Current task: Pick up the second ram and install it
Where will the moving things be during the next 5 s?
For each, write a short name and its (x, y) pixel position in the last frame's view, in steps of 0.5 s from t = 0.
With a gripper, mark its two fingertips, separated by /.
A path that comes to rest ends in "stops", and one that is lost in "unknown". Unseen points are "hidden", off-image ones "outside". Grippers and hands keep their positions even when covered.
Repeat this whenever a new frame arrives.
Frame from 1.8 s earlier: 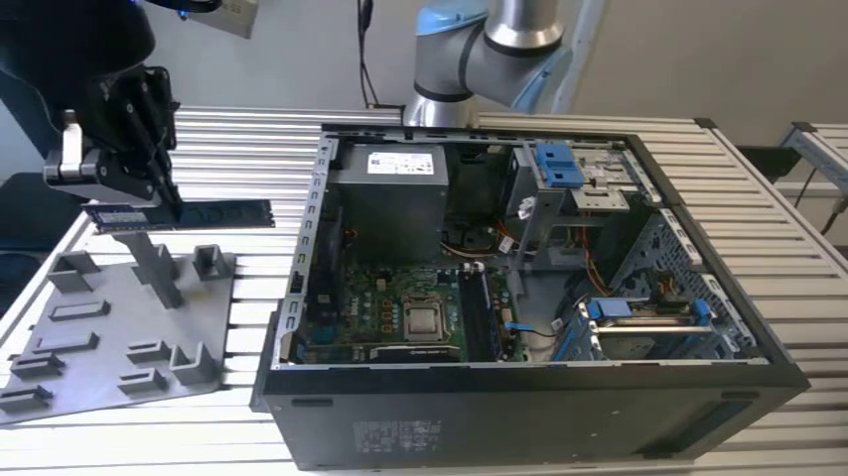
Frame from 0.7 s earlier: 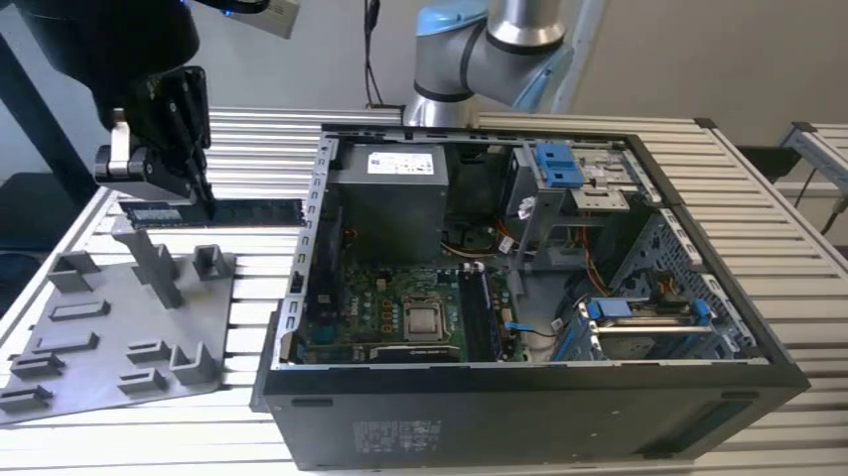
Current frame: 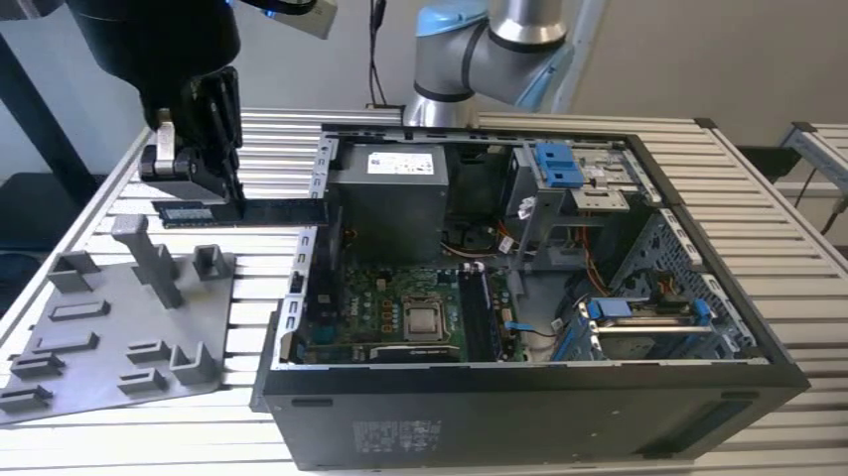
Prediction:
RAM stick: (241, 213) (262, 213) (283, 213) (306, 213) (326, 213) (344, 212) (361, 212) (379, 212) (396, 211) (413, 210) (429, 208)
gripper: (222, 216)/(221, 220) (245, 215)/(244, 219) (266, 215)/(266, 219) (288, 215)/(287, 219) (309, 214)/(309, 218) (325, 214)/(325, 218) (345, 213)/(345, 217) (364, 213)/(364, 217) (381, 213)/(381, 216) (398, 212)/(399, 215) (413, 209)/(414, 213)

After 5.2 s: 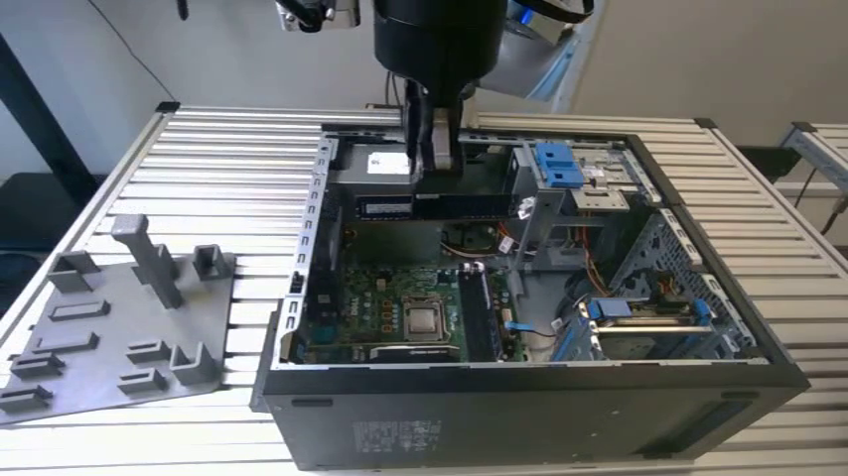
RAM stick: (436, 208) (458, 207) (480, 207) (501, 207) (512, 208) (514, 208) (513, 205) (512, 199) (507, 184) (507, 174) (508, 166)
gripper: (419, 208)/(420, 212) (436, 207)/(437, 210) (457, 206)/(458, 210) (484, 206)/(485, 209) (497, 206)/(499, 210) (499, 207)/(500, 210) (499, 207)/(500, 210) (498, 201)/(499, 204) (494, 185)/(494, 189) (491, 174)/(492, 177) (493, 165)/(493, 168)

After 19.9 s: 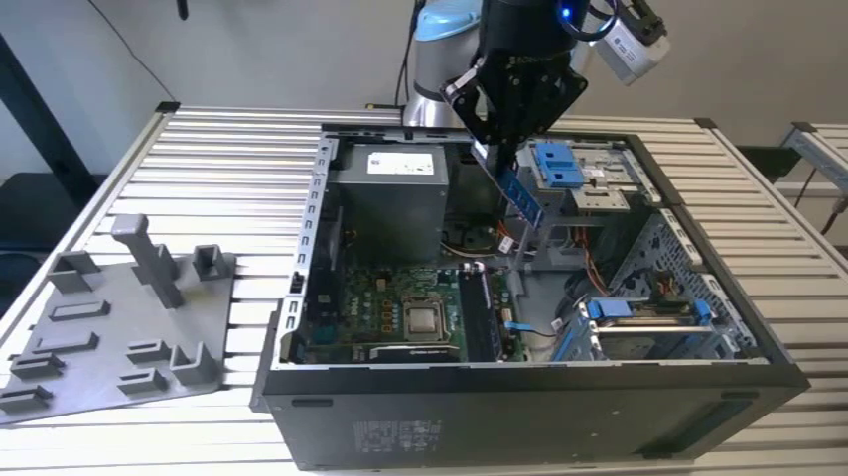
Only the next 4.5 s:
RAM stick: (505, 181) (505, 181) (504, 184) (502, 189) (501, 194) (500, 199) (499, 204) (498, 210) (498, 217) (498, 225)
gripper: (499, 170)/(495, 171) (499, 170)/(495, 170) (499, 171)/(495, 171) (498, 175)/(494, 176) (497, 179)/(493, 180) (497, 183)/(493, 183) (496, 188)/(492, 188) (497, 194)/(493, 194) (498, 200)/(494, 200) (499, 207)/(495, 207)

